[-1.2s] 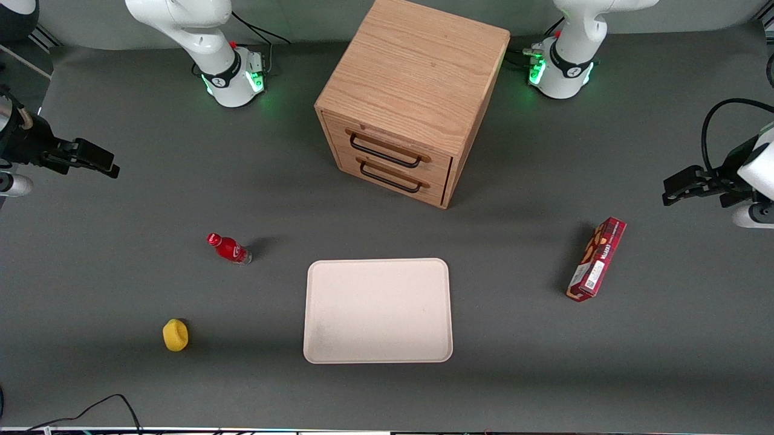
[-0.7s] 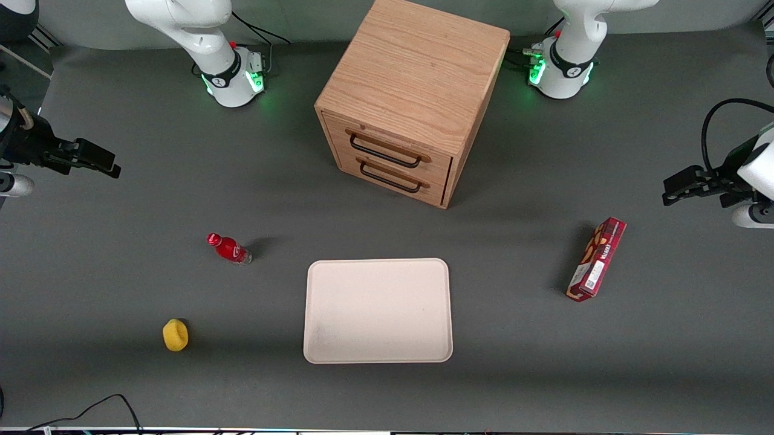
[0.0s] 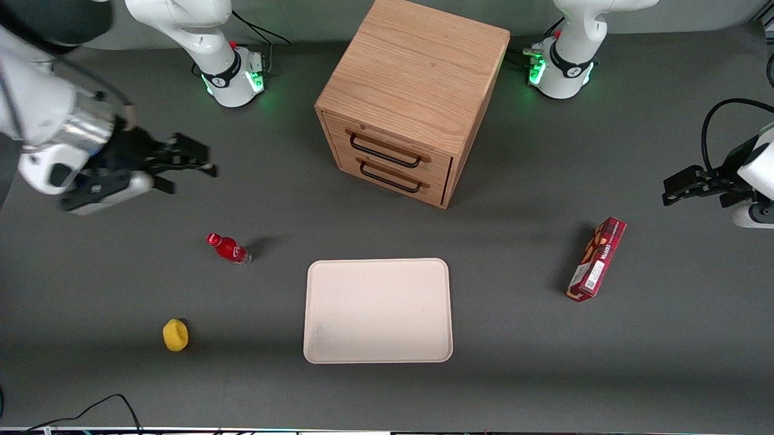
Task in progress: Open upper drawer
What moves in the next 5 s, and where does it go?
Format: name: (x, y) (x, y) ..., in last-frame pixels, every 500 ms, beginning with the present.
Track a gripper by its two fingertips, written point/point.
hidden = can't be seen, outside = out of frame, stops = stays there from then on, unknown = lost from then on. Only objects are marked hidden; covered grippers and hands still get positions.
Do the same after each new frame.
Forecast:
wooden upper drawer with black handle: (406, 104) (406, 104) (406, 104) (406, 104) (406, 104) (406, 105) (405, 106) (405, 109) (394, 130) (384, 151) (375, 170)
gripper: (176, 189)/(216, 173) (285, 187)/(318, 155) (341, 187)/(365, 150) (371, 182)/(390, 147) (370, 181)/(388, 147) (363, 185)/(382, 152) (362, 187)/(381, 154) (361, 196)/(378, 162) (341, 221)/(360, 188) (324, 239)/(344, 206) (307, 254)/(329, 221)

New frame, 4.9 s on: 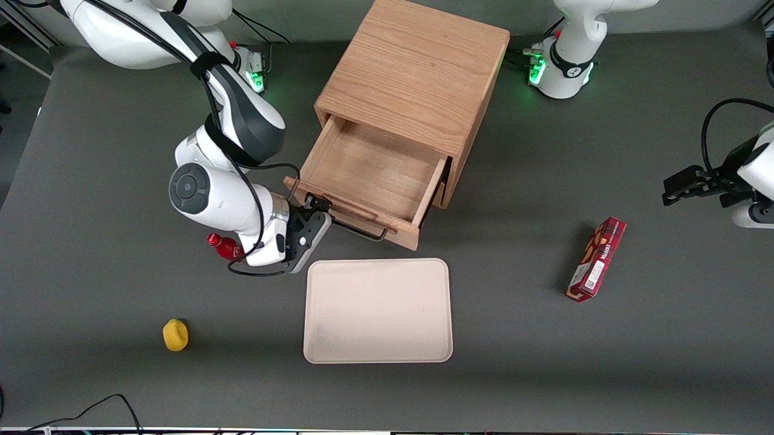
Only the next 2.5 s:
wooden upper drawer with black handle: (376, 167) (369, 184) stops
gripper: (309, 251)/(331, 219) (289, 267)/(312, 234) (287, 269)/(311, 236) (239, 260)/(268, 225) (96, 222)/(137, 204) (71, 151)/(119, 149)

